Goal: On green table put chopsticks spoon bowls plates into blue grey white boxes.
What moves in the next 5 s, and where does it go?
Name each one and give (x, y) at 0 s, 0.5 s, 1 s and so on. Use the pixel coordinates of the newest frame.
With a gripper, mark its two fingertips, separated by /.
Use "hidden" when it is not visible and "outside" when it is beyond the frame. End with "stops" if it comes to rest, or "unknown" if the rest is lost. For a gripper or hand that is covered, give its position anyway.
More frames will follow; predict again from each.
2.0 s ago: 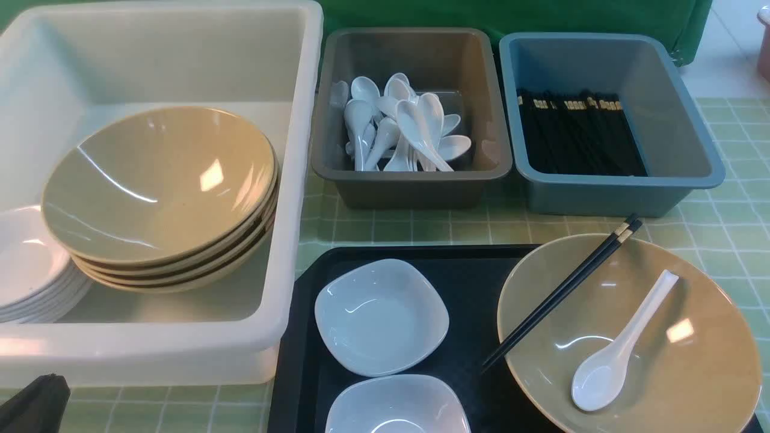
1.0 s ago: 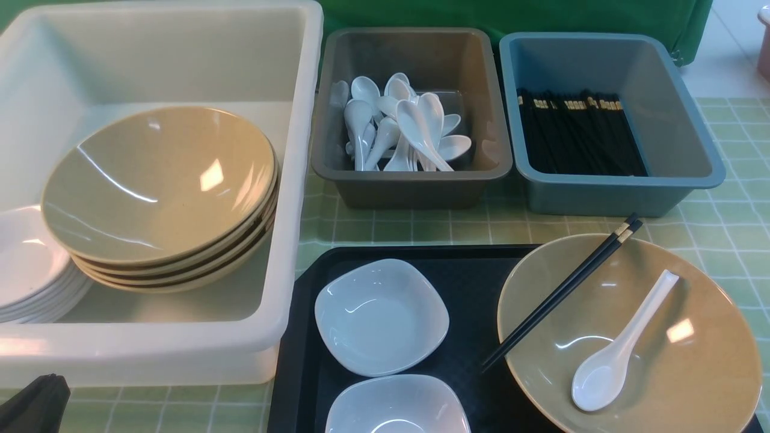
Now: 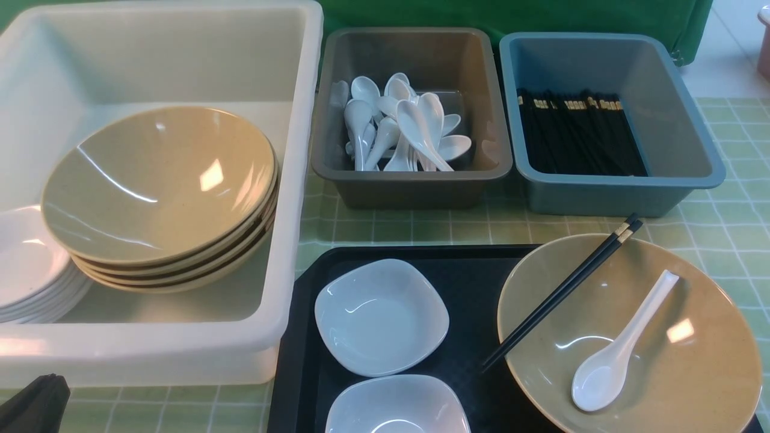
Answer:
pair of black chopsticks: (561, 292) (561, 292) (561, 292) (561, 292) (561, 292) (561, 292) (561, 292) (561, 292) (561, 292) (594, 279) (658, 113)
robot's left gripper: (61, 385)/(61, 385) (61, 385)/(61, 385) (29, 341)/(29, 341) outside outside (8, 104)/(8, 104) (186, 222)/(186, 222) (204, 234)/(204, 234) (205, 237)/(205, 237) (205, 237)/(205, 237) (203, 224)/(204, 224)
robot's right gripper: outside outside outside outside outside outside (658, 215)/(682, 209) (566, 268)/(617, 290) (543, 277)/(579, 294) (571, 261)/(577, 262) (638, 105)/(644, 106)

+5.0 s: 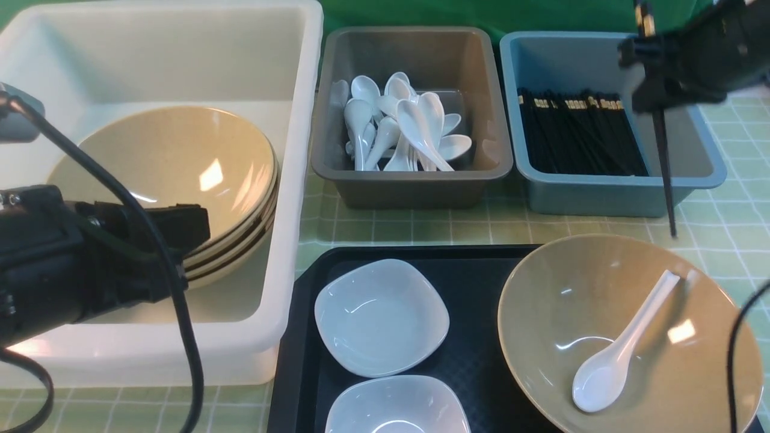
pair of black chopsticks: (658, 113) (603, 82) (577, 119) (582, 132) stops
white soup spoon: (620, 349) (620, 349) (620, 349) (620, 349) (620, 349) (620, 349) (620, 349) (609, 302) (582, 176) (476, 145) (422, 132)
robot's left gripper: (203, 224)/(204, 224) (209, 227)/(209, 227) (208, 252)/(208, 252) (245, 294)/(245, 294) (269, 237)/(269, 237) (277, 271)/(277, 272) (282, 288)/(282, 288) (283, 295)/(283, 295) (284, 305)/(284, 305) (284, 322)/(284, 322) (284, 330)/(284, 330)
robot's right gripper: (638, 105)/(644, 106) (599, 53)/(604, 54) (585, 69)/(614, 78) (651, 51)/(700, 55) (662, 287)/(721, 298) (624, 323)/(680, 339) (605, 328)/(647, 340) (625, 323)/(633, 325) (586, 149)/(594, 150) (417, 42)/(425, 39) (422, 57)/(467, 44)

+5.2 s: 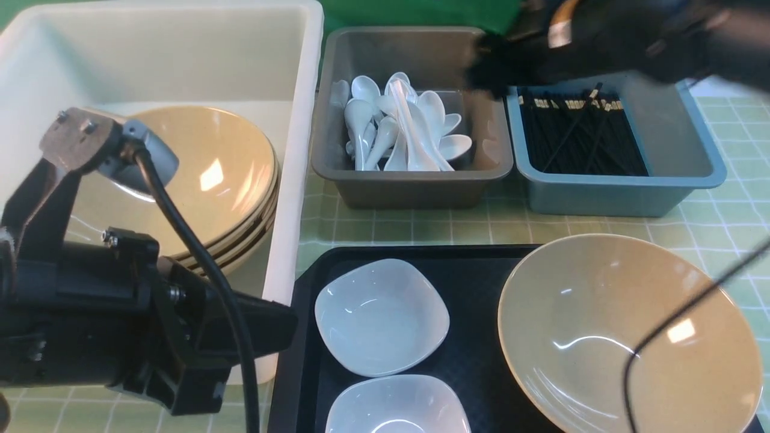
large beige bowl: (629, 342) (629, 342) (629, 342) (629, 342) (627, 343) (582, 287) (433, 162) (222, 71) (110, 112) (149, 158) (158, 167)
robot's left gripper: (284, 327)/(285, 327) (326, 305)/(334, 306) (436, 288)/(488, 301) (497, 277)/(545, 290) (520, 291)/(527, 293) (514, 258)/(516, 259) (369, 86)/(370, 86) (74, 16)/(75, 15) (11, 155)/(12, 154) (72, 172)/(73, 171) (58, 198)/(80, 181)
robot's right gripper: (485, 75)/(529, 59) (670, 198)/(672, 196) (703, 366)/(704, 363) (700, 364)/(701, 362) (687, 359)/(689, 355) (684, 355)/(687, 350) (662, 318)/(666, 313) (602, 224)/(605, 219) (601, 188)/(606, 182) (600, 189)/(606, 181) (598, 200)/(605, 190)

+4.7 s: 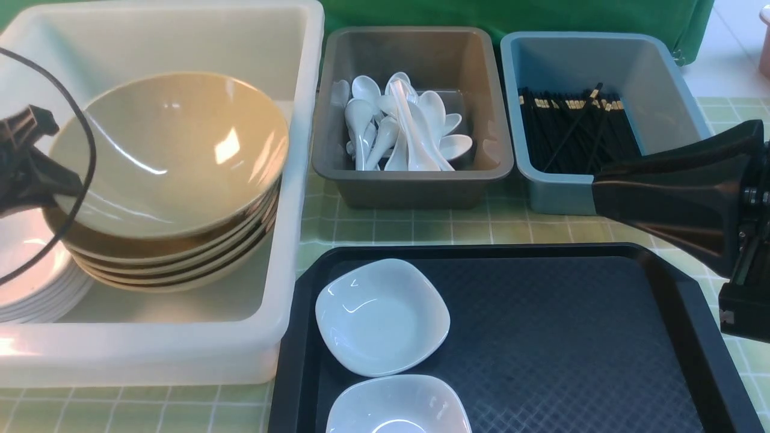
large beige bowl: (168, 155) (150, 174) stops
small white dish: (397, 431) (397, 431) (397, 431) (397, 431) (397, 431) (397, 431) (401, 432) (462, 416) (477, 280) (286, 122) (0, 188)
robot's left gripper: (81, 186)/(83, 184) (30, 202)/(76, 169) (90, 103)/(152, 92) (389, 269)/(407, 310) (434, 368)/(417, 407) (450, 380)/(432, 417) (437, 413)/(433, 424) (465, 394)/(465, 398) (480, 228)/(480, 229) (224, 21)/(225, 22) outside
robot's right gripper: (600, 189)/(606, 181) (597, 207)/(604, 197) (596, 216)/(604, 204) (604, 234)/(612, 219) (617, 252)/(626, 233) (616, 261)/(626, 239) (616, 265)/(626, 241) (616, 258)/(627, 233) (635, 221)/(649, 196) (643, 229)/(657, 201) (643, 231)/(657, 201)

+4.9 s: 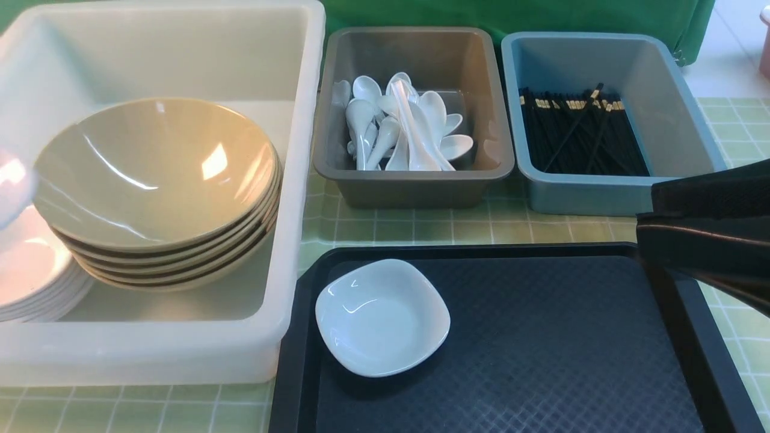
small white dish: (0, 180) (0, 219) (0, 229) (0, 242) (0, 247) hidden hidden hidden hidden hidden hidden
small white dish: (381, 318) (381, 318) (381, 318) (381, 318) (381, 318) (381, 318) (381, 318) (381, 318) (381, 320) (397, 333) (265, 276)
robot's left gripper: outside outside outside outside (23, 69)/(83, 63) (347, 216)/(379, 240) (388, 217)/(412, 248) (380, 236)/(402, 268) (371, 267)/(394, 297) (382, 300)/(390, 309) (405, 251)/(406, 252)
robot's right gripper: (643, 230)/(657, 201) (642, 235)/(657, 203) (641, 250)/(655, 217) (641, 253)/(654, 219) (640, 259)/(654, 225) (640, 266)/(653, 232) (640, 278)/(652, 244) (640, 279)/(652, 244) (640, 280)/(652, 245) (640, 280)/(652, 245) (640, 292)/(651, 256)

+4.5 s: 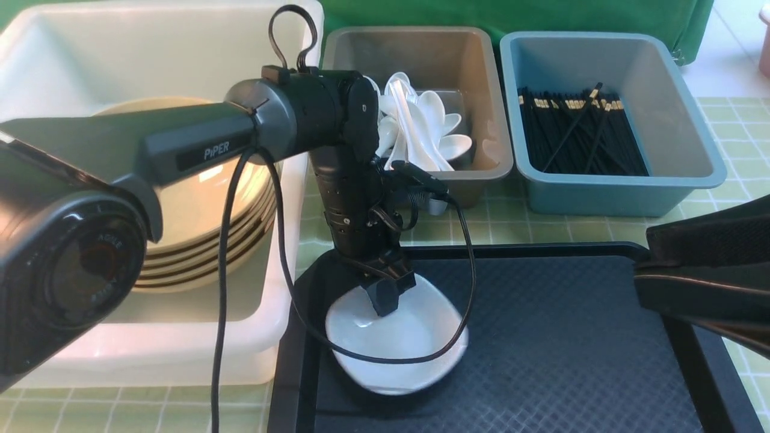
small white dish: (397, 333) (265, 276) (132, 219) (0, 162) (0, 219) (0, 234) (0, 243) stops
robot's left gripper: (382, 300)/(390, 309) (405, 251)/(406, 252) (238, 80)/(239, 81) outside outside outside outside outside (255, 171)/(274, 181) (312, 354)/(312, 355) outside
robot's right gripper: (640, 280)/(652, 245) (640, 292)/(651, 256) (640, 298)/(651, 262) (640, 290)/(651, 254) (640, 278)/(652, 244) (640, 278)/(652, 244) (640, 279)/(652, 244) (641, 272)/(653, 237) (671, 215)/(691, 187) outside outside

